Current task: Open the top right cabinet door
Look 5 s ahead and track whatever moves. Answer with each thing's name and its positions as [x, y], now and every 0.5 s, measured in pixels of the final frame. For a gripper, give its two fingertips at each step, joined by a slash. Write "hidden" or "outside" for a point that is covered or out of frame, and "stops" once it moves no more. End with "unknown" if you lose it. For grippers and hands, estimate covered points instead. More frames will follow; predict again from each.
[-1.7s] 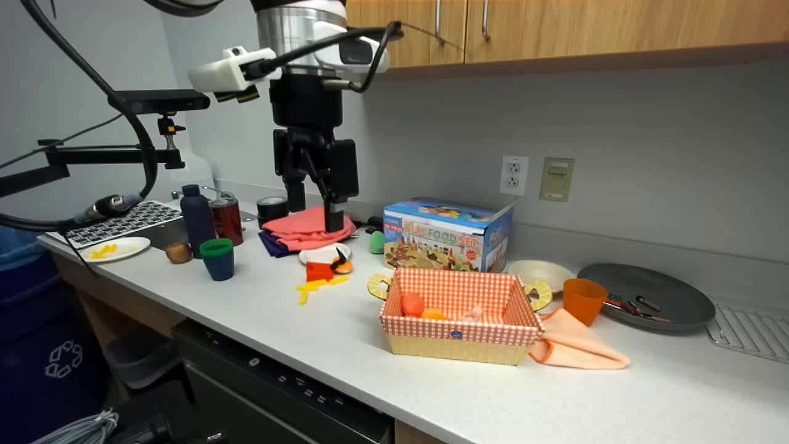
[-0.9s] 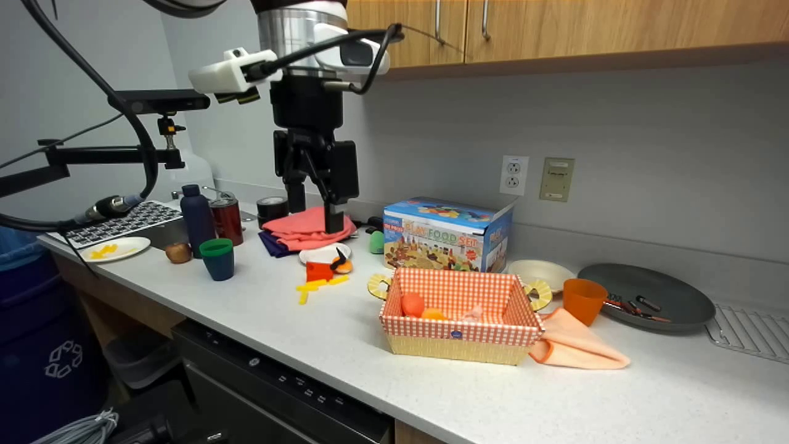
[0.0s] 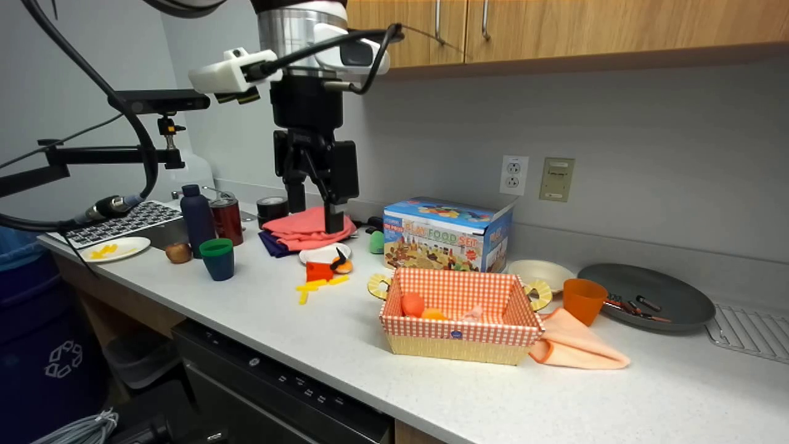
black robot gripper: [297, 211]/[334, 232] [300, 171]/[339, 176] [298, 97]/[337, 99] [293, 0]/[328, 10] outside outside [425, 0]/[453, 9] [470, 0]/[485, 8] [484, 0]/[493, 7] outside outside

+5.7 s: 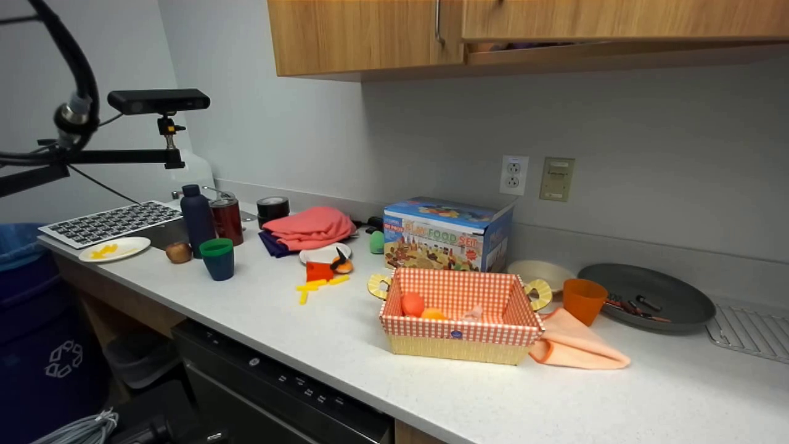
wooden cabinet door: [625, 20] [625, 20] [625, 20] [629, 19] [664, 14] [716, 9] [744, 8] hidden hidden hidden hidden

